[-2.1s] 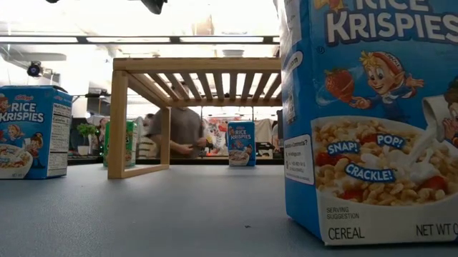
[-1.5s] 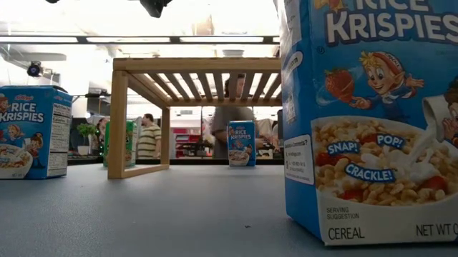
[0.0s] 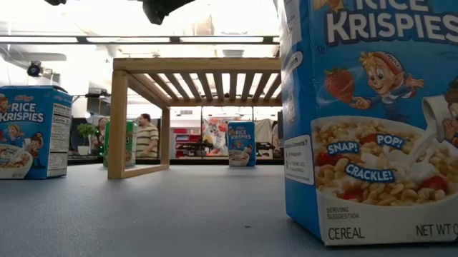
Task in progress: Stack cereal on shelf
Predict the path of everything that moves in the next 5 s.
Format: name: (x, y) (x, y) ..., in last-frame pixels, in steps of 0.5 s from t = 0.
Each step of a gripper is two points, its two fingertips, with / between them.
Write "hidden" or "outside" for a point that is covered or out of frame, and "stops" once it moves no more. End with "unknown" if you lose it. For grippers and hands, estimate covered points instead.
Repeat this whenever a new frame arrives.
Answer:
robot's left gripper: outside outside outside outside (217, 7)/outside (221, 11)/outside stops

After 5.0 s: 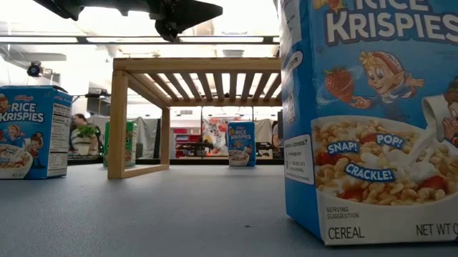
robot's right gripper: outside outside outside outside outside outside outside outside outside outside/(328, 1) outside/(326, 5)

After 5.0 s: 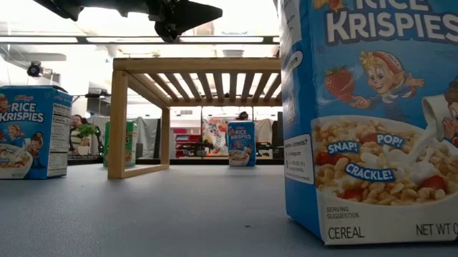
robot's right gripper: outside/(326, 5) outside/(325, 6) outside/(325, 6) (330, 7)/(323, 12) (320, 5)/(314, 9) (318, 8)/(313, 11) (318, 7)/(312, 11) (321, 8)/(314, 12) outside outside outside

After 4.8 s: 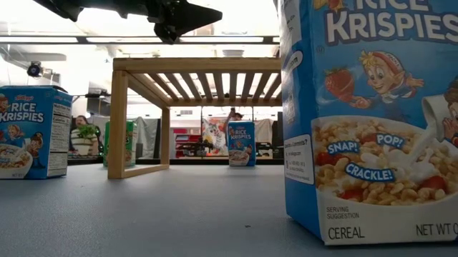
robot's left gripper: (220, 15)/outside (219, 17)/outside (222, 3)/outside outside (180, 3)/outside (141, 52)/(149, 49) (130, 83)/(140, 82) (130, 104)/(134, 107) (123, 112)/(124, 114) (122, 121)/(123, 124) (120, 128)/(122, 131)

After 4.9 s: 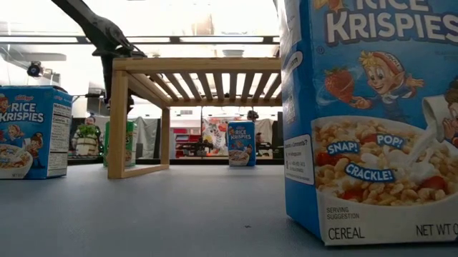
green Apple Jacks cereal box: (120, 144) (119, 143) (125, 120) (147, 67) (184, 34) (210, 32) (219, 42) (227, 53) (232, 62) (234, 64) (236, 63)
robot's left gripper: (120, 128)/(122, 131) (121, 127)/(123, 129) (122, 110)/(124, 110) (142, 53)/(144, 50) (175, 25)/(175, 19) (207, 26)/(206, 18) (222, 35)/(222, 30) (225, 44)/(225, 39) (229, 50)/(229, 43) (230, 49)/(230, 44) (236, 44)/(236, 40)

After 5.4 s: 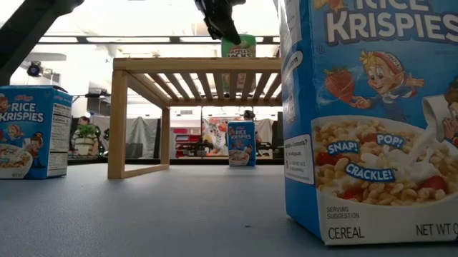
robot's left gripper: (236, 46)/(235, 41) (234, 47)/(234, 42) (231, 47)/(231, 41) (203, 6)/outside (183, 2)/outside outside (178, 15)/outside (180, 16)/(174, 0) (179, 18)/(173, 3) stops
robot's right gripper: outside outside outside outside outside outside outside/(448, 13) outside (450, 80)/(437, 80) (453, 107)/(433, 101) (450, 108)/(434, 104)

